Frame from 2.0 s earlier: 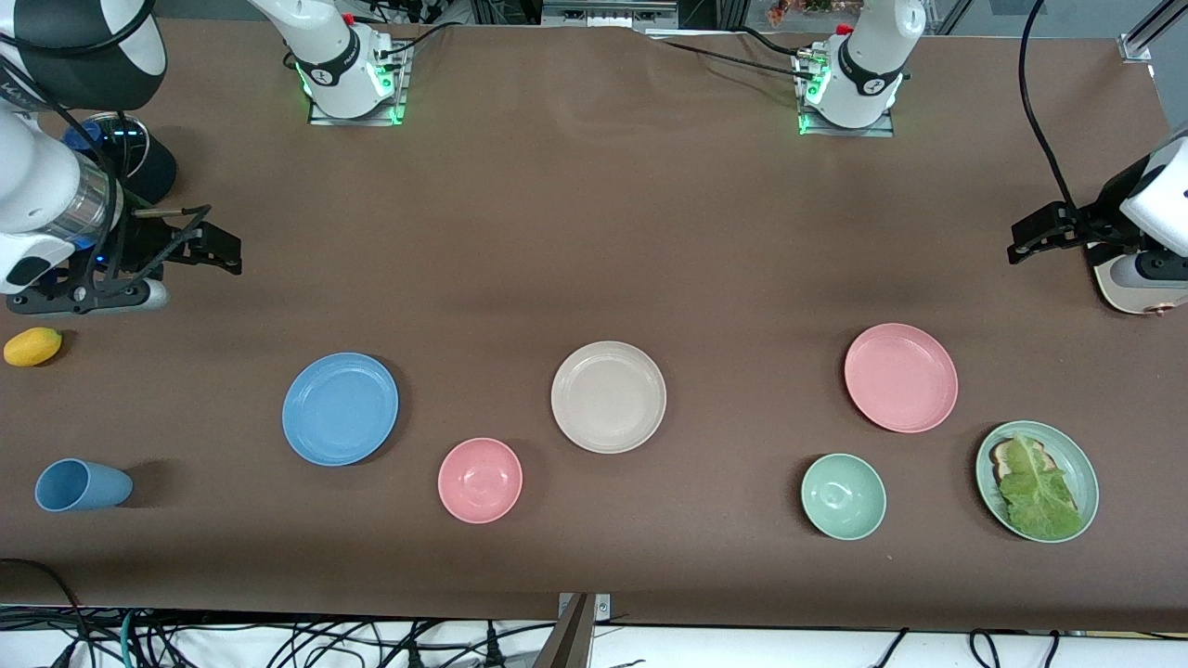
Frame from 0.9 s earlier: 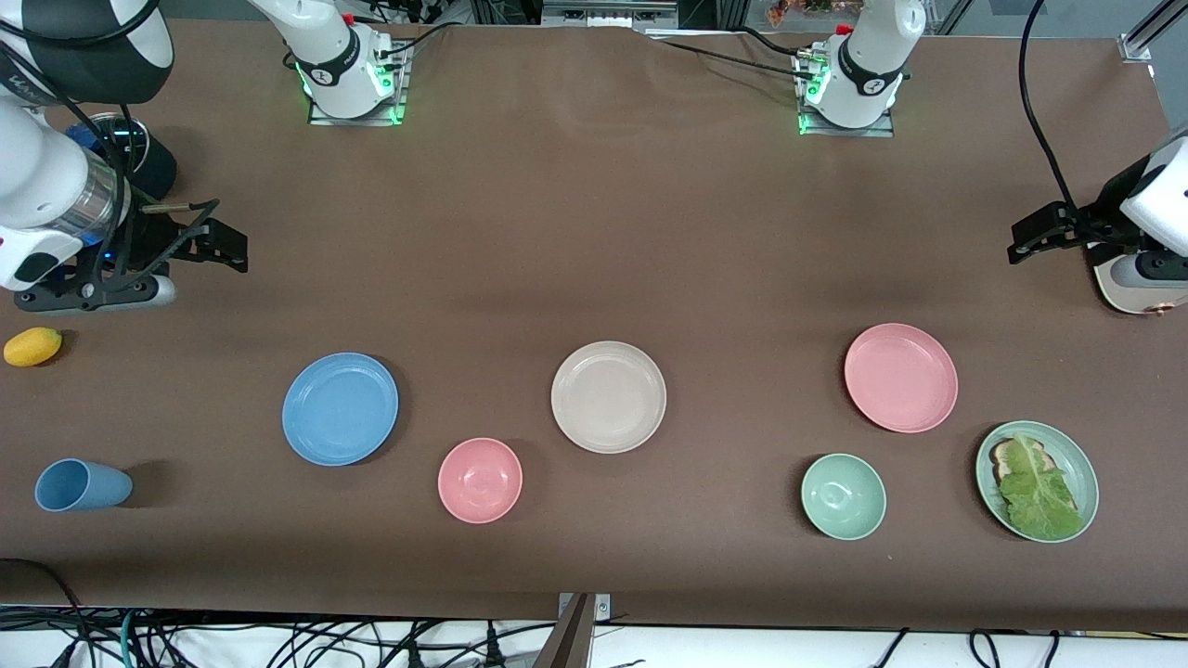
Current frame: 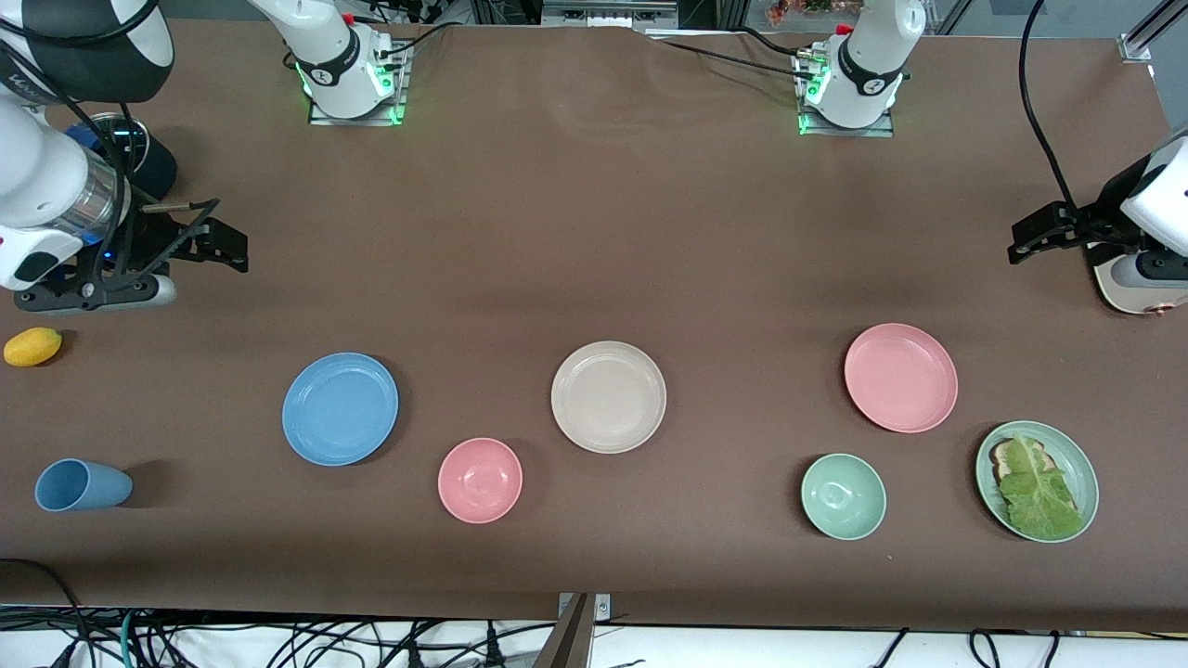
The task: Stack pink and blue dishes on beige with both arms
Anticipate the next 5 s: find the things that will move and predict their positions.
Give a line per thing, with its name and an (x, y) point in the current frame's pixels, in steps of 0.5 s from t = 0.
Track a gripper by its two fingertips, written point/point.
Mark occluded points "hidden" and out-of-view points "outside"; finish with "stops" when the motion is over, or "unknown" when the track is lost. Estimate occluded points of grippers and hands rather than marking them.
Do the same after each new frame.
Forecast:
robot's left gripper: (1013, 256)/(1087, 258) (1013, 256)/(1087, 258) (1013, 256)/(1088, 258) (1011, 258)/(1085, 260) (985, 291)/(1054, 294) (942, 334)/(1000, 334) (921, 374)/(974, 373) (935, 404)/(985, 400) (939, 394)/(980, 394) (944, 393)/(949, 393) (936, 379)/(939, 379)

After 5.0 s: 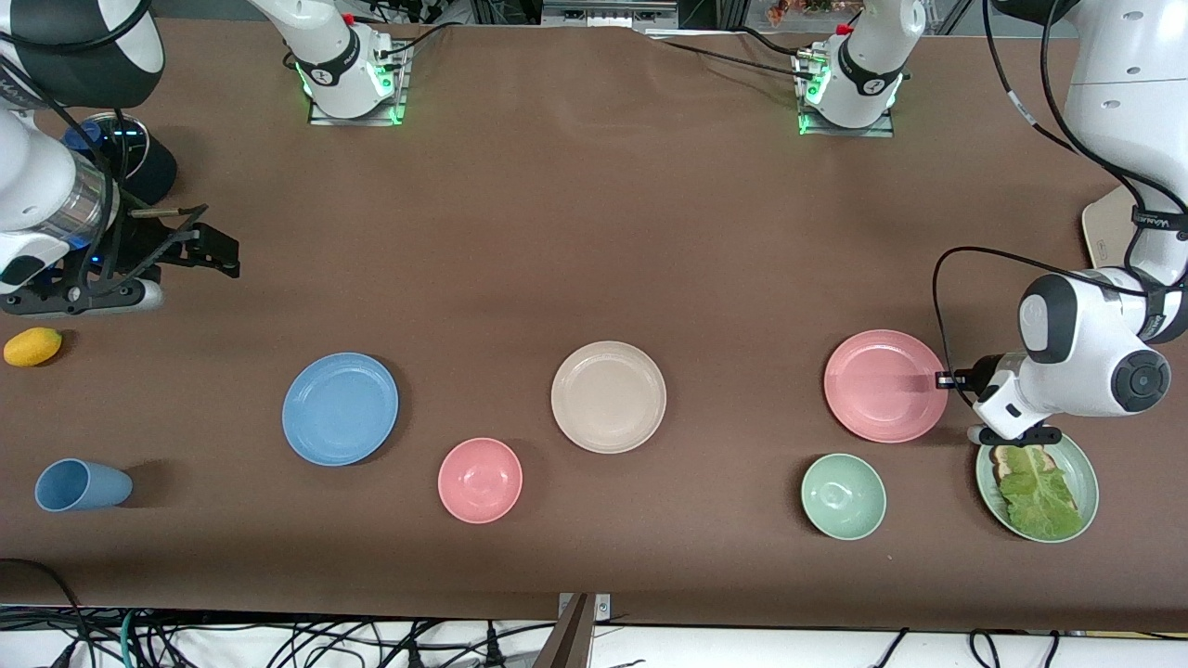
pink plate: (885, 386) (860, 372) (805, 367) (705, 376) (624, 401) (612, 398) stops
robot's left gripper: (939, 380)/(942, 380) (923, 363)/(926, 363) (859, 350)/(862, 349) (753, 359)/(756, 358) (672, 375)/(674, 374) (654, 382)/(667, 378) (674, 405)/(716, 387) (761, 406)/(806, 389) (846, 401)/(895, 387) (919, 384)/(973, 374) (976, 316)/(1041, 310)
robot's right gripper: (161, 276)/(233, 271) (158, 278)/(230, 273) (136, 285)/(208, 283) (125, 289)/(196, 289) (154, 332)/(220, 331) (191, 356)/(252, 354) (220, 372)/(279, 368) (253, 393)/(306, 390) (265, 392)/(312, 391) (278, 391)/(303, 390) (283, 393)/(286, 393)

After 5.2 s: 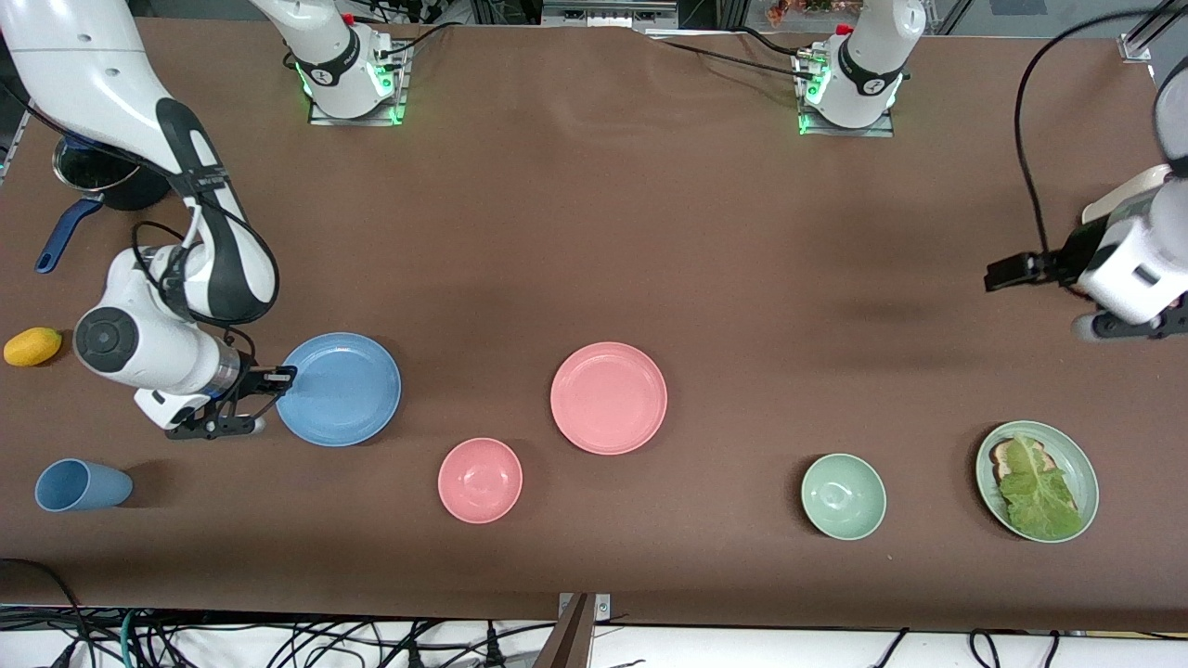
blue plate: (338, 390) (361, 381) (468, 367) (521, 371) (570, 377) (613, 382) (613, 384) (609, 392) stops
robot's left gripper: (988, 284)/(1056, 279) (1026, 242)/(1101, 239) (1022, 244)/(1097, 242) (1024, 260)/(1099, 259) (1027, 264)/(1103, 262) (1021, 267)/(1096, 266) (1021, 267)/(1096, 267) (1013, 269)/(1088, 269) (1005, 269)/(1080, 272) stops
robot's right gripper: (278, 389)/(281, 389) (293, 389)/(295, 388) (398, 369)/(400, 369) (514, 367)/(516, 367) (546, 370)/(548, 371) (555, 376)/(557, 376) (554, 377)/(557, 378) (553, 380)/(555, 380) (545, 394)/(548, 394) stops

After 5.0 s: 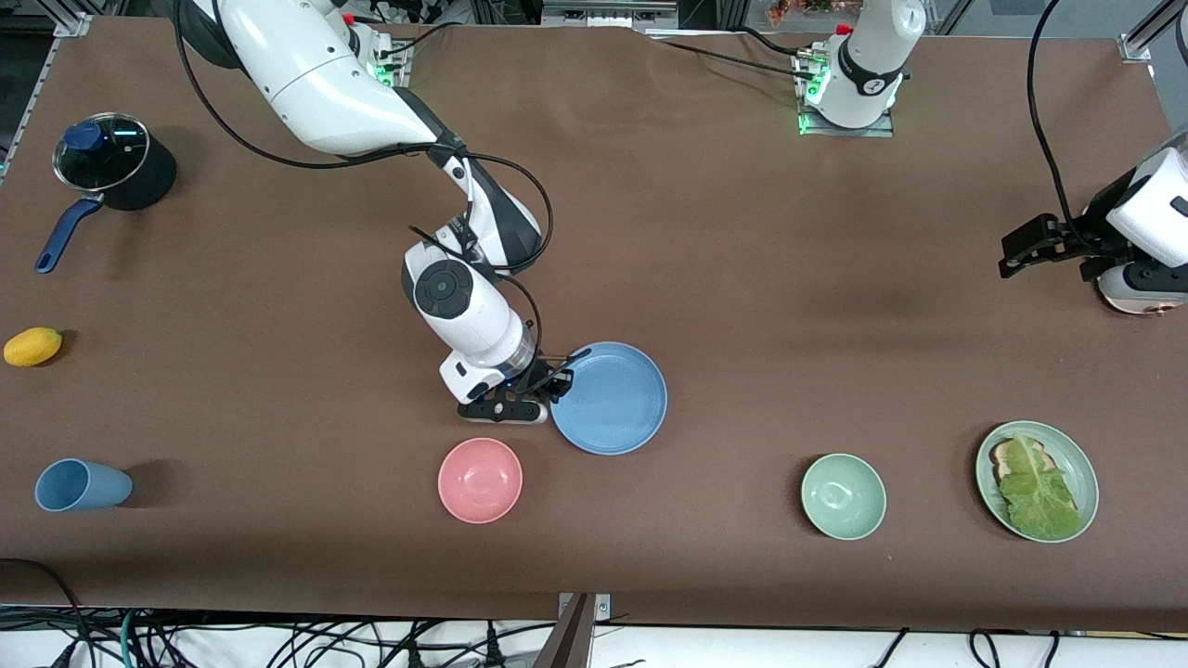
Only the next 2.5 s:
robot's right gripper: (546, 397)/(555, 398) (490, 403)/(525, 405) (386, 410)/(442, 410) (285, 356)/(349, 360) (196, 285)/(267, 285) (148, 260)/(222, 259)

